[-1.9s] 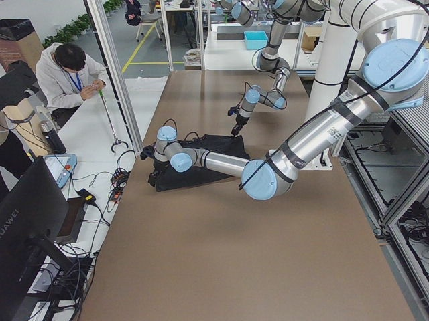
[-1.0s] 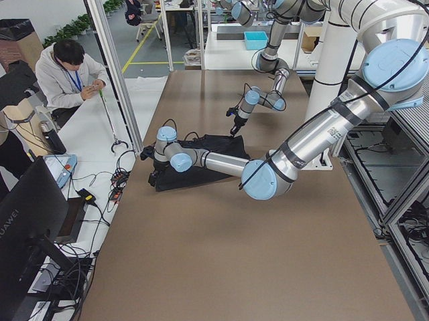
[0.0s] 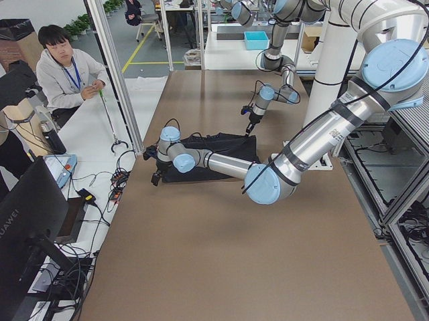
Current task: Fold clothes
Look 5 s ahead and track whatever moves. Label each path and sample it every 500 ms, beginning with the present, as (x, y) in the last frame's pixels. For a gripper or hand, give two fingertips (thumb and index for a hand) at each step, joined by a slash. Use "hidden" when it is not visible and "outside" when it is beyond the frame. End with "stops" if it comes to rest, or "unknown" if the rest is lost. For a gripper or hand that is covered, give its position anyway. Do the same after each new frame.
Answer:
black garment: (210, 158) (211, 157) (213, 157) (213, 157) (213, 157) (213, 157) (215, 156) (216, 156) stops
left gripper: (155, 186)/(156, 183) (155, 186)/(157, 183) (156, 187)/(157, 183) (156, 187)/(157, 183) (156, 188)/(157, 184) (156, 189)/(157, 185) (157, 189)/(158, 185) (158, 190)/(159, 185) (159, 189)/(160, 185) (159, 188)/(161, 184) (173, 186)/(174, 182)
right gripper: (245, 136)/(247, 137) (247, 136)/(249, 137) (248, 137)/(251, 138) (249, 139)/(252, 140) (250, 141)/(254, 142) (251, 142)/(255, 143) (251, 138)/(254, 139) (251, 134)/(254, 135) stops
hand on the left: (95, 86)/(99, 89) (95, 86)/(99, 89) (95, 86)/(98, 88) (95, 86)/(98, 89) (94, 87)/(97, 90) (94, 88)/(97, 90) (94, 87)/(97, 90) (93, 87)/(97, 90) (88, 81)/(92, 82) (74, 63)/(79, 59) (69, 58)/(75, 53)

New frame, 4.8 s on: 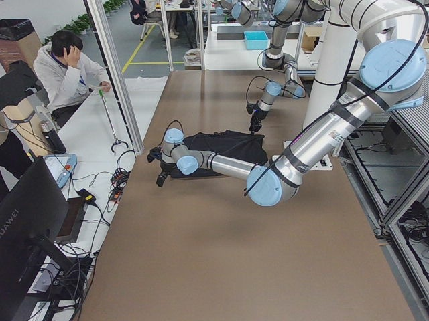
left gripper: (160, 187)/(161, 183) (190, 184)/(191, 180) (221, 180)/(222, 177) (240, 178)/(241, 175) (252, 177)/(252, 174) (263, 176)/(264, 173) (268, 174)/(269, 171) (267, 171)/(268, 169) stops
right gripper: (250, 134)/(253, 134) (245, 131)/(248, 132) (239, 129)/(242, 129) (237, 128)/(240, 129) (238, 128)/(240, 129) (238, 128)/(241, 129) (238, 128)/(241, 129) (238, 128)/(241, 129) (239, 129)/(242, 130) (244, 132)/(246, 133) (248, 135)/(250, 136)
hand on the left: (66, 53)/(72, 46) (74, 66)/(78, 63) (82, 79)/(85, 80) (88, 84)/(90, 87) (91, 85)/(94, 88) (95, 86)/(98, 89) stops

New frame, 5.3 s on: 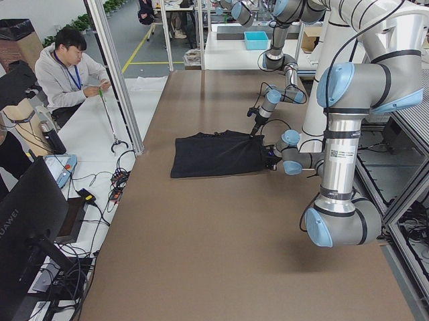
black garment: (219, 154) (219, 154) (219, 154) (219, 154) (222, 152) (224, 150) (218, 151) (215, 151) (213, 152) (210, 153) (208, 154)
left gripper: (266, 168)/(266, 167) (266, 167)/(266, 166) (266, 167)/(266, 166) (265, 167)/(265, 165) (265, 155)/(265, 153) (264, 142)/(265, 140) (243, 139)/(244, 138) (225, 141)/(226, 140) (208, 149)/(210, 148) (198, 158)/(199, 157) (190, 165)/(192, 164)
right gripper: (250, 136)/(253, 137) (250, 135)/(253, 136) (251, 134)/(253, 135) (251, 133)/(253, 133) (255, 125)/(257, 126) (259, 117)/(261, 118) (243, 115)/(245, 116) (230, 118)/(232, 118) (218, 123)/(220, 124) (209, 129)/(211, 130) (203, 126)/(206, 127)
hand on the left: (97, 87)/(100, 90) (96, 87)/(99, 89) (95, 86)/(98, 89) (94, 86)/(97, 88) (81, 73)/(85, 73) (67, 58)/(73, 55) (76, 69)/(81, 71) (91, 85)/(95, 90) (97, 92)/(101, 99) (95, 91)/(99, 99) (88, 95)/(92, 103)

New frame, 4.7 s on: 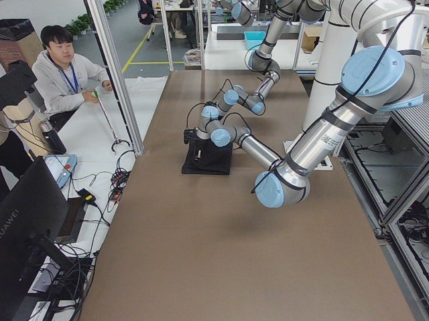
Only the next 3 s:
green-handled reacher tool: (109, 120) (100, 119) (91, 118) (84, 117) (88, 112) (94, 106) (103, 98)
left gripper: (196, 161)/(197, 160) (188, 167)/(189, 165) (179, 174)/(181, 171) (171, 187)/(173, 183) (159, 247)/(162, 243) (154, 300)/(157, 296) (166, 318)/(170, 316)
right gripper: (206, 130)/(208, 131) (202, 124)/(205, 125) (199, 118)/(201, 119) (197, 109)/(200, 109) (205, 81)/(209, 81) (213, 57)/(217, 57) (219, 51)/(223, 51)
hand on the left: (94, 91)/(98, 100) (85, 97)/(88, 105) (77, 104)/(79, 110) (69, 109)/(71, 115) (70, 106)/(74, 111) (71, 100)/(76, 105) (71, 89)/(76, 94)

